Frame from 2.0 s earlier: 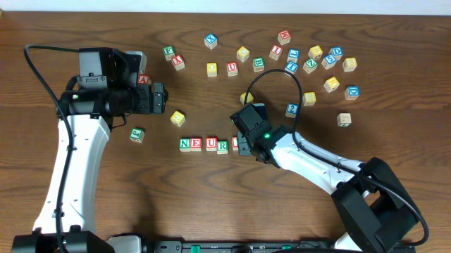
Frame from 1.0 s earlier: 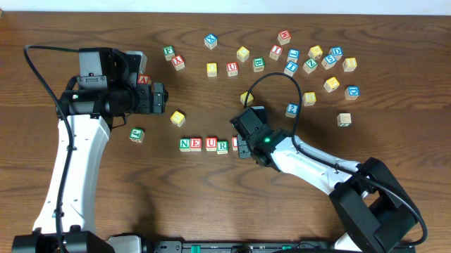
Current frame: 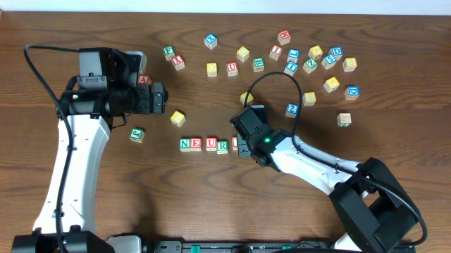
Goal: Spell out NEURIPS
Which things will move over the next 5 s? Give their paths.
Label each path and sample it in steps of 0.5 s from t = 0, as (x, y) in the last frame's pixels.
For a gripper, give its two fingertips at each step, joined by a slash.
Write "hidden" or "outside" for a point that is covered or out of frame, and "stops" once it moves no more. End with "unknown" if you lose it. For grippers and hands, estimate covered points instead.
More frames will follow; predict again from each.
robot's right gripper: (246, 141)/(256, 140) (247, 140)/(257, 139) (247, 140)/(257, 139) (244, 132)/(254, 131) (255, 102)/(271, 103) (309, 87)/(321, 95) (323, 80)/(334, 90) (297, 94)/(312, 99) (290, 97)/(306, 95) (299, 103)/(312, 102) (299, 96)/(312, 95)

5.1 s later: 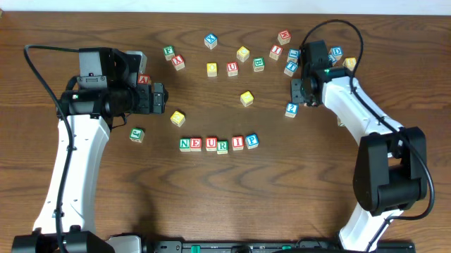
robot's right gripper: (299, 91)/(313, 91) (303, 89)/(317, 88) (307, 92)/(320, 91) (301, 98)/(313, 97) (304, 100)/(315, 99) (309, 95)/(320, 94) (312, 93)/(323, 95) (302, 91)/(317, 93) (302, 91)/(319, 93) stops

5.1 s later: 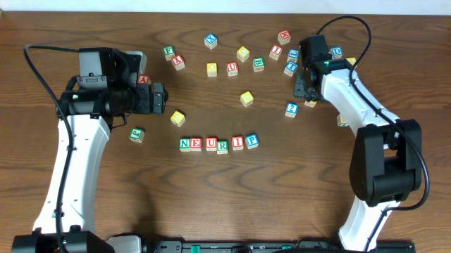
robot's right gripper: (304, 89)/(321, 92) (304, 92)/(321, 95) (305, 94)/(321, 97) (308, 95)/(323, 99) (312, 96)/(326, 101) (307, 94)/(320, 98) (307, 93)/(320, 98) (306, 97)/(318, 101) (306, 98)/(318, 102) (307, 95)/(317, 98) (309, 96)/(316, 98)

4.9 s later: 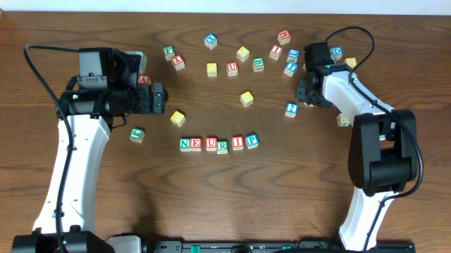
robot's right gripper: (309, 96)/(316, 98) (309, 96)/(315, 98) (312, 90)/(318, 92) (301, 84)/(309, 85) (273, 97)/(281, 97) (267, 111)/(274, 110) (267, 120)/(274, 119) (257, 129)/(264, 128) (259, 129)/(266, 128) (260, 131)/(267, 130) (261, 133)/(268, 132)

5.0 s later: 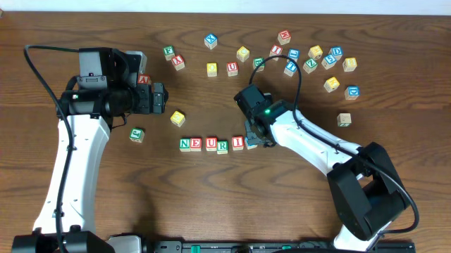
robot's right gripper: (262, 134)/(268, 133) (262, 135)/(268, 134) (262, 135)/(268, 134) (261, 136)/(268, 135) (259, 136)/(270, 135) (259, 136)/(269, 135) (259, 136)/(269, 135) (259, 136)/(269, 135) (258, 135)/(270, 134) (255, 123)/(268, 121) (264, 117)/(277, 116)

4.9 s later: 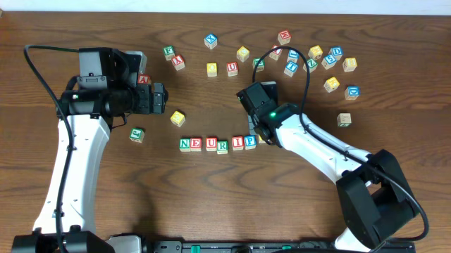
robot's right gripper: (262, 118)/(274, 117) (267, 116)/(280, 115) (265, 119)/(278, 118) (265, 121)/(278, 121) (266, 128)/(279, 127) (266, 129)/(277, 129) (266, 129)/(277, 129) (269, 122)/(281, 122) (284, 135)/(295, 135) (275, 140)/(286, 141) (269, 142)/(281, 142)

